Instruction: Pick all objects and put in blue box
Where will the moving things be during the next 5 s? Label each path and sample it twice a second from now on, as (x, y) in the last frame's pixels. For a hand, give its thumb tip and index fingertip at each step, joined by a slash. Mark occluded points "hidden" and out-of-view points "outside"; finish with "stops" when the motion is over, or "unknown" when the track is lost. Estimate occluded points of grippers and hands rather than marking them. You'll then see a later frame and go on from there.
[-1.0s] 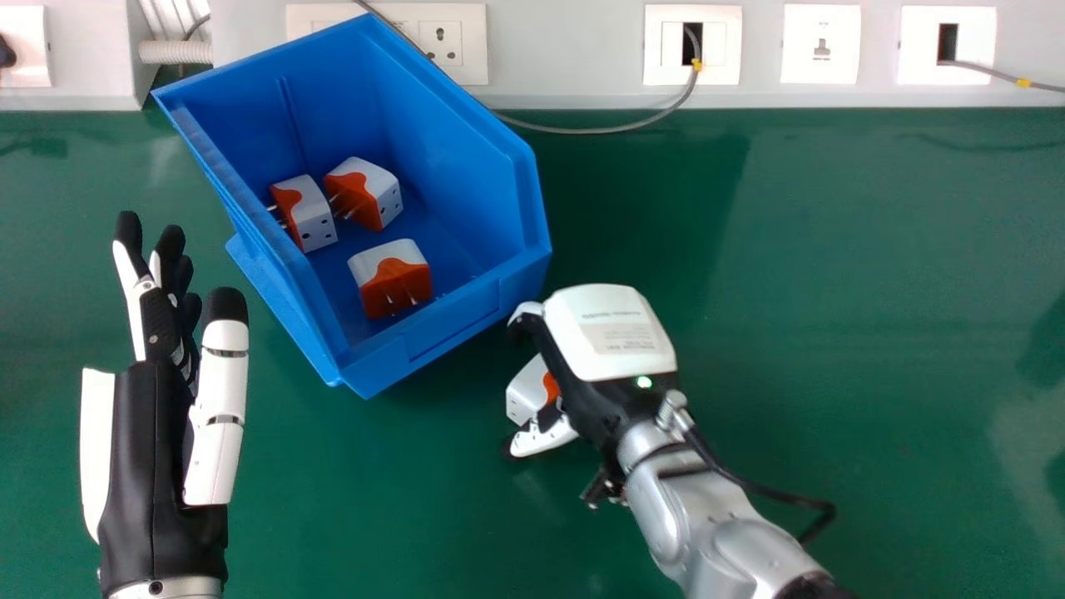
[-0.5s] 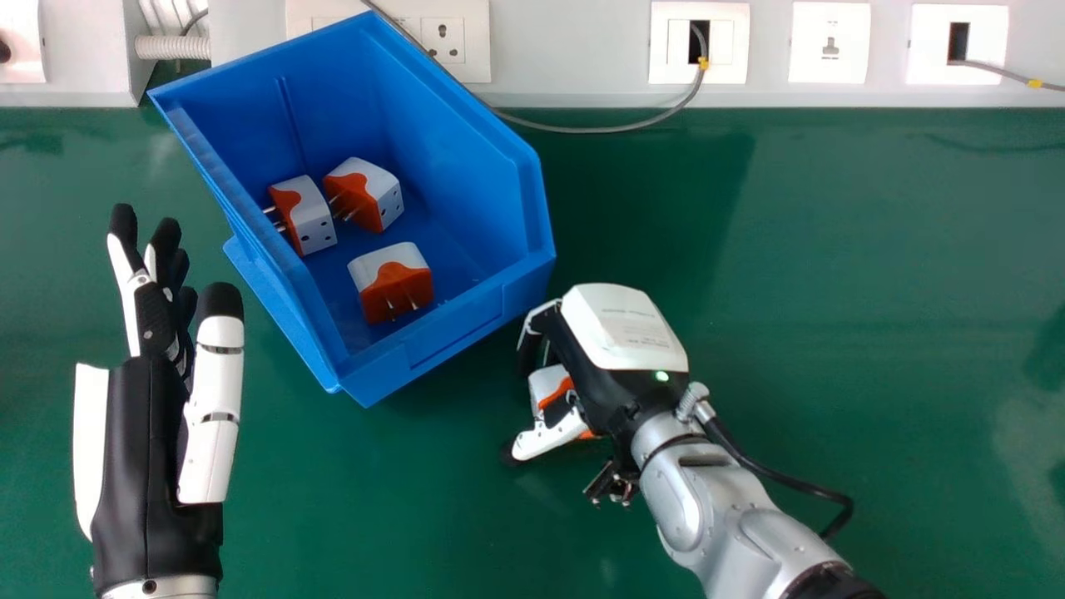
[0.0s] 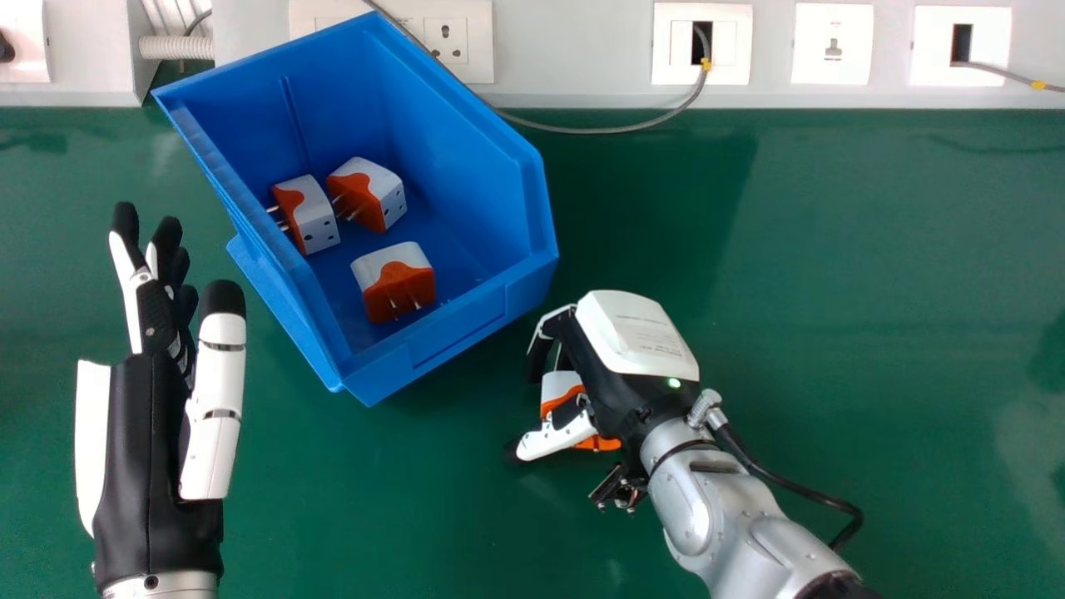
white and orange plug adapter: (581, 409) (587, 413) (594, 418) (529, 329) (438, 235) (417, 231) (397, 228) (391, 248) (404, 231) stops
white and orange plug adapter: (394, 278) (394, 278) (394, 278) (394, 278) (394, 278) (394, 278) (394, 278) (394, 278) (366, 296) stops
left robot hand: (223, 288)/(125, 210) (228, 280)/(131, 203) (233, 273)/(136, 196) (235, 273)/(136, 196) (238, 288)/(141, 210) (244, 299)/(145, 222) (251, 310)/(148, 234) (253, 316)/(148, 240) (258, 318)/(151, 241) (261, 308)/(156, 231) (254, 300)/(152, 222)
right robot hand: (511, 451)/(532, 371) (513, 458)/(535, 369) (514, 464)/(538, 368) (444, 384)/(463, 278) (364, 291)/(371, 186) (359, 284)/(358, 190) (354, 276)/(344, 193) (348, 276)/(331, 200) (311, 253)/(304, 83) (333, 261)/(301, 86) (397, 290)/(411, 102)

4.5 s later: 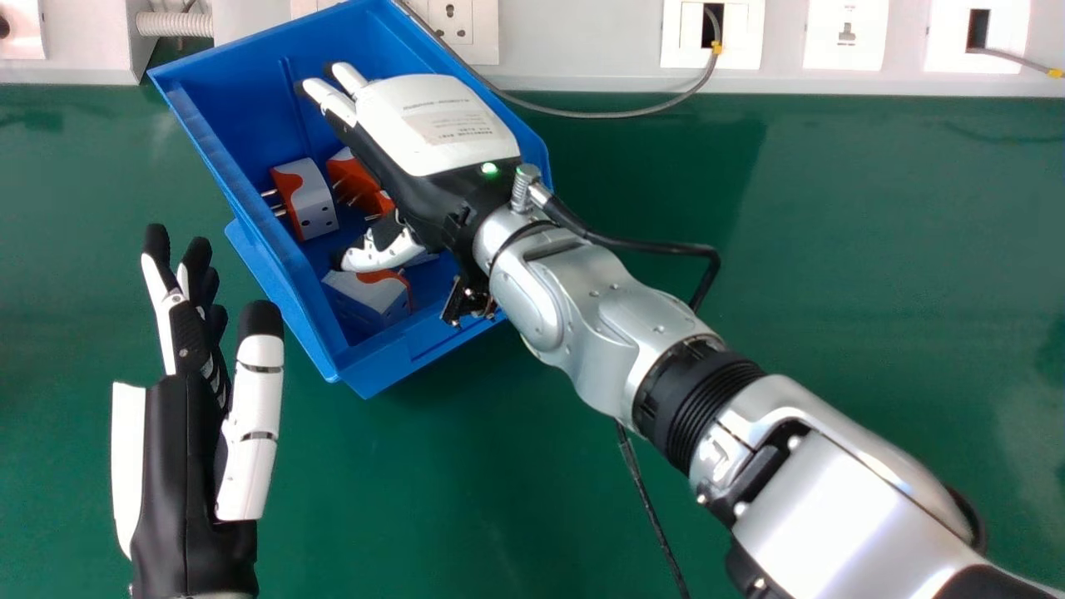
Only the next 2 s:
left robot hand: (261, 308)/(156, 231) (254, 300)/(152, 222) (247, 291)/(147, 213) (238, 296)/(138, 219) (226, 310)/(127, 235)
right robot hand: (333, 261)/(301, 86) (397, 290)/(411, 102) (460, 318)/(520, 118) (587, 309)/(649, 146) (755, 276)/(790, 182)

